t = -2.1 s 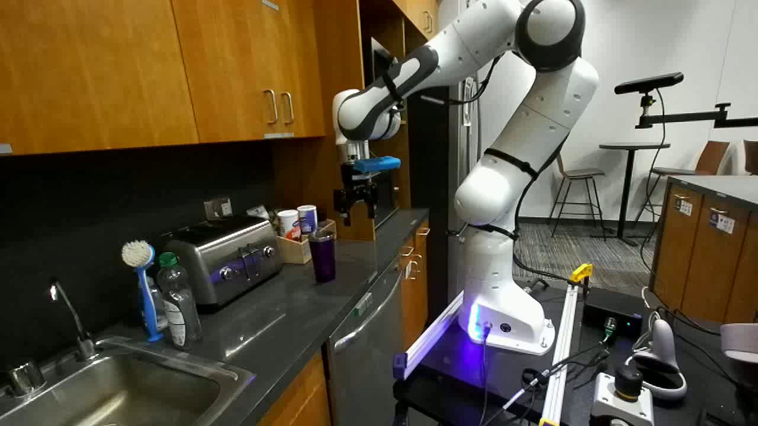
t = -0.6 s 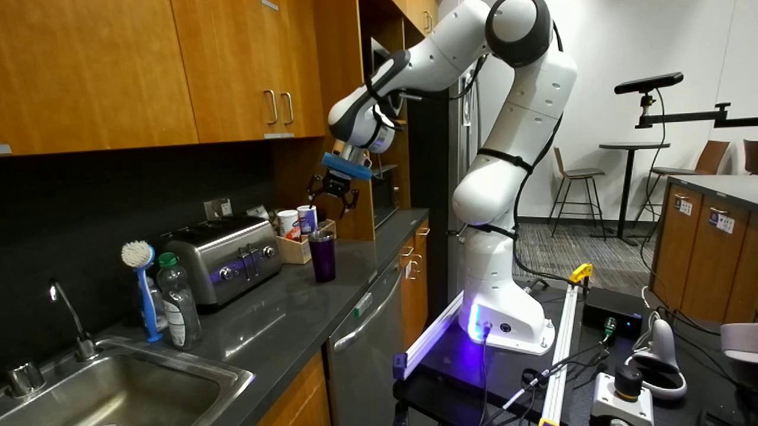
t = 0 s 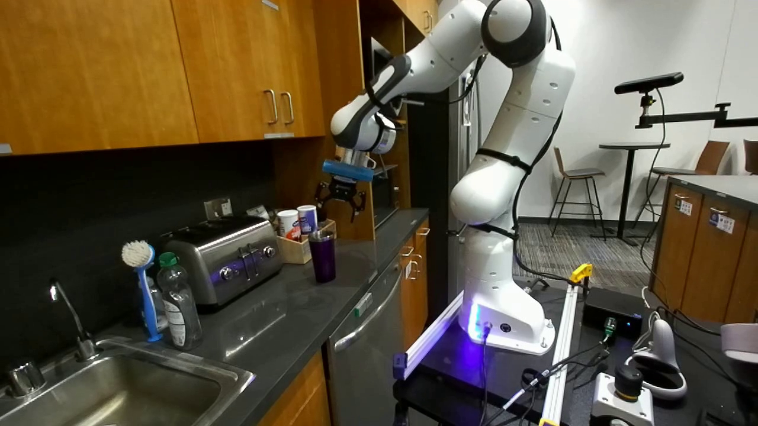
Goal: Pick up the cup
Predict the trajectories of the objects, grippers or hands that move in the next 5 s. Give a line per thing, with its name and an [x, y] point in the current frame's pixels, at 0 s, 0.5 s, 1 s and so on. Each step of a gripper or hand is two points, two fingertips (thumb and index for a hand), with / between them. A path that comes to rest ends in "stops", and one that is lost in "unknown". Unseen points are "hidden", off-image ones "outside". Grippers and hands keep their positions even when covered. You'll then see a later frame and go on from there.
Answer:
gripper: [350, 222]/[323, 216] [364, 227]/[336, 227] [346, 225]/[318, 222] [321, 220]/[293, 212] [329, 223]/[301, 218] [337, 222]/[312, 217] stops

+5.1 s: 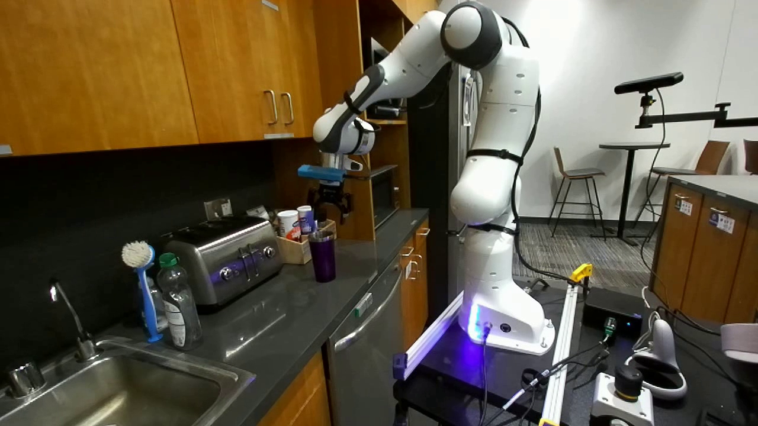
gripper: [341, 224]/[317, 220] [340, 225]/[316, 221] [345, 235]/[324, 231] [344, 234]/[324, 231] [345, 235]/[324, 232] [346, 235]/[325, 232] [347, 235]/[325, 232] [353, 242]/[327, 244] [359, 241]/[331, 247] stops

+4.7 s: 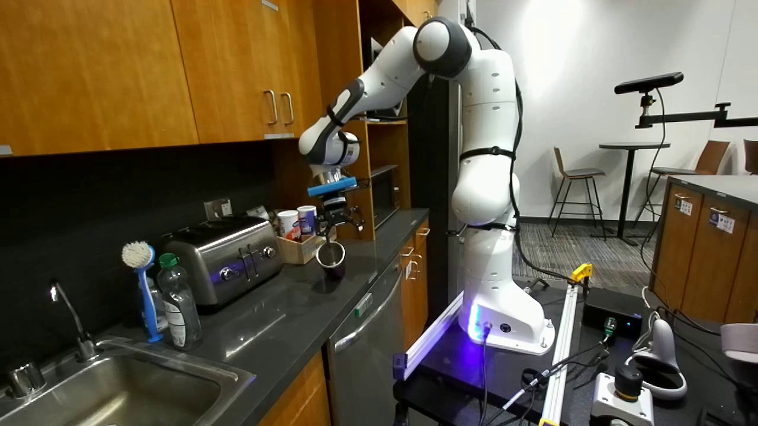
purple tumbler cup: [332, 260] [331, 260] [330, 260] [329, 260] [322, 260] [305, 269] stops
gripper: [359, 239]/[332, 247] [359, 239]/[332, 247] [358, 240]/[330, 247] [357, 240]/[329, 247] [336, 242]/[309, 241] [322, 242]/[300, 233] [336, 236]/[319, 223] [395, 226]/[376, 219] [395, 235]/[370, 235] [385, 236]/[359, 242] [356, 230]/[330, 239]

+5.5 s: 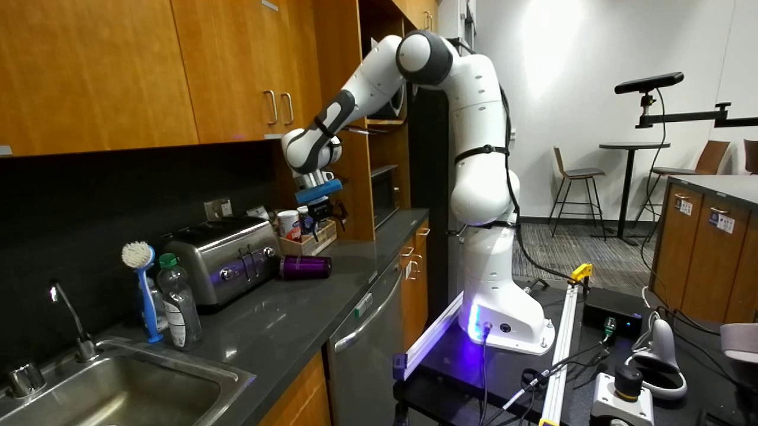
gripper: [343, 230]/[319, 240] [338, 234]/[316, 246] [340, 235]/[326, 249] [338, 238]/[332, 252] [328, 244]/[328, 255] [330, 248]/[326, 258] [330, 248]/[326, 259] [309, 240]/[304, 251] [302, 244]/[299, 256] [306, 250]/[301, 262] [305, 254]/[301, 265]

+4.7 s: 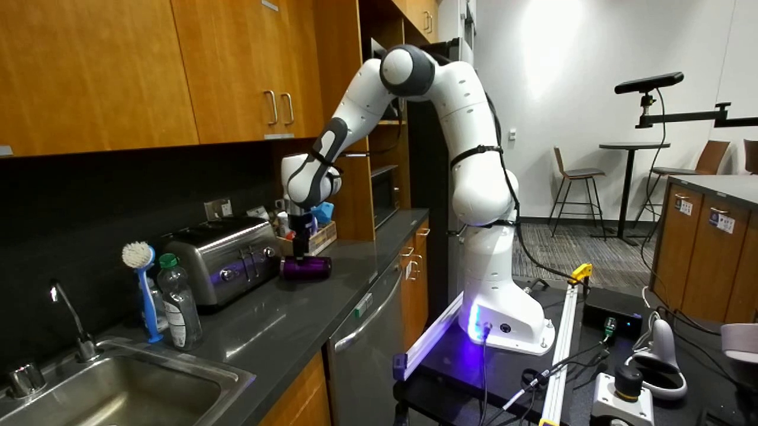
purple tumbler cup: [306, 267] [306, 268] [306, 269] [306, 269] [306, 270] [305, 271] [302, 275] [296, 273] [291, 266] [290, 259] [289, 252]
wooden pull-out cabinet drawer: [676, 247] [676, 247] [676, 247] [676, 247] [676, 247] [676, 247] [676, 247] [676, 247] [675, 247] [662, 248] [649, 249]
hand on the left: outside outside outside outside outside outside outside [584, 155]/[581, 156] [555, 160]/[552, 161] outside outside
hand on the right: outside outside outside outside outside outside outside [679, 178]/[688, 183] [655, 192]/[675, 194] [651, 190]/[663, 195] [647, 189]/[651, 196]
gripper: [306, 251]/[301, 263] [305, 254]/[300, 266] [307, 257]/[301, 269] [309, 259]/[303, 271] [311, 260]/[306, 272] [299, 263]/[296, 275] [292, 276]/[293, 284] [280, 275]/[289, 278] [273, 269]/[290, 268] [273, 255]/[298, 256] [264, 241]/[291, 247]

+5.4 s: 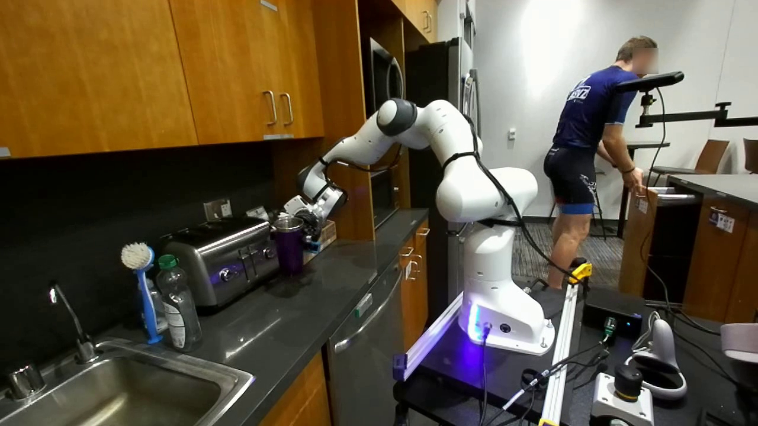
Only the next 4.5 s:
purple tumbler cup: [288, 246] [288, 252] [288, 258] [287, 265] [288, 268] stops
wooden pull-out cabinet drawer: [638, 250] [657, 249] [676, 247] stops
hand on the right: [644, 188]/[642, 196] [670, 178]/[667, 185] [696, 167]/[693, 173] outside outside outside outside outside outside outside
gripper: [274, 236]/[301, 241] [277, 240]/[305, 245] [272, 247]/[296, 251] [271, 260]/[293, 263] [271, 260]/[293, 263] [273, 262]/[297, 264] [276, 263]/[299, 265] [276, 263]/[299, 265] [279, 263]/[302, 266] [292, 255]/[313, 258]

